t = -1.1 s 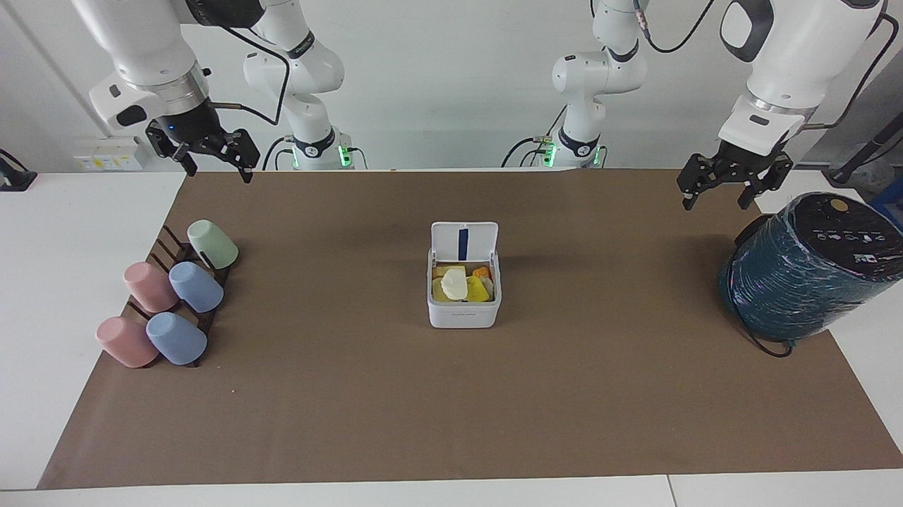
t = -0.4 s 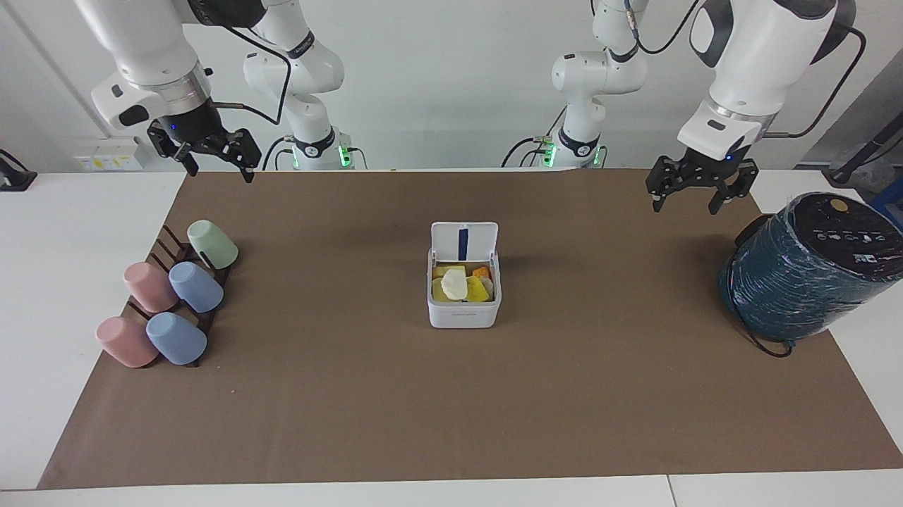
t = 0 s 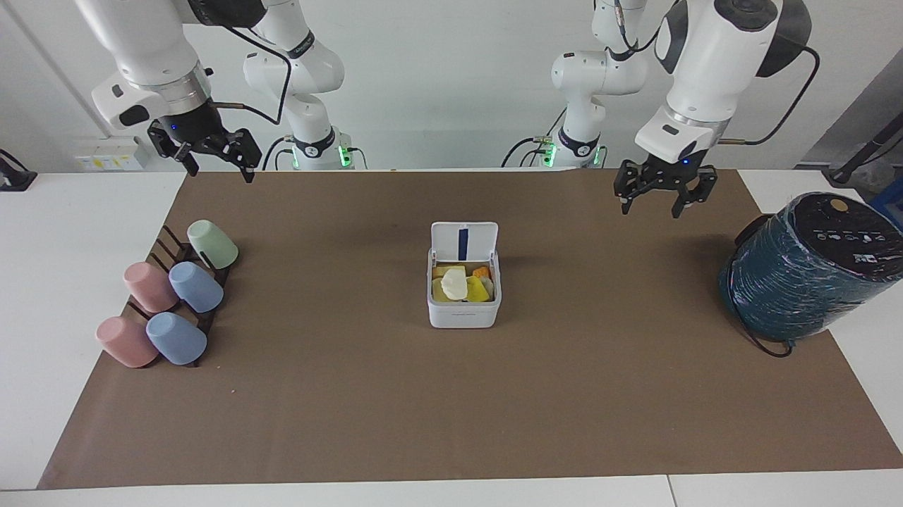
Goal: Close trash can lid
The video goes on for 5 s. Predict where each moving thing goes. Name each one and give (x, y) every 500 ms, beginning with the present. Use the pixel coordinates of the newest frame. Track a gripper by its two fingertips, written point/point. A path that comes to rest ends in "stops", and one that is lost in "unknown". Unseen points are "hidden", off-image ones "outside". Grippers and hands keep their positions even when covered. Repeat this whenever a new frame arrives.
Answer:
white trash can lid: (464, 241) (464, 241) (464, 241) (464, 244) (463, 252) (463, 259) (463, 271) stops
robot's left gripper: (607, 211)/(638, 213) (550, 207)/(551, 207) (500, 205)/(500, 205) (481, 227)/(482, 227) (468, 249)/(469, 249) (466, 267)/(466, 267) (462, 282)/(463, 283) (461, 285)/(461, 285) (487, 286)/(488, 286) (563, 286)/(564, 286) (642, 272)/(643, 272)

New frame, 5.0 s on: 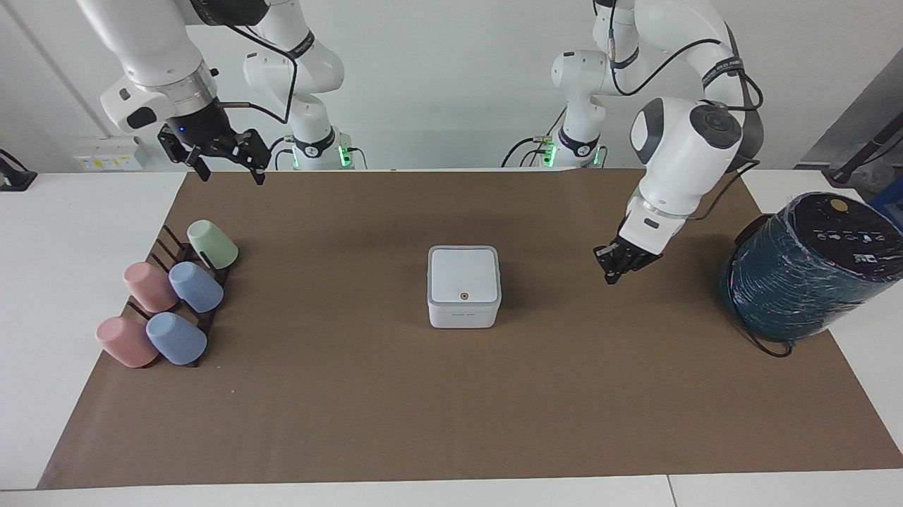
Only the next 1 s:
robot's left gripper: (648, 271)/(648, 271) (701, 232)/(701, 232) (702, 203)/(723, 201)

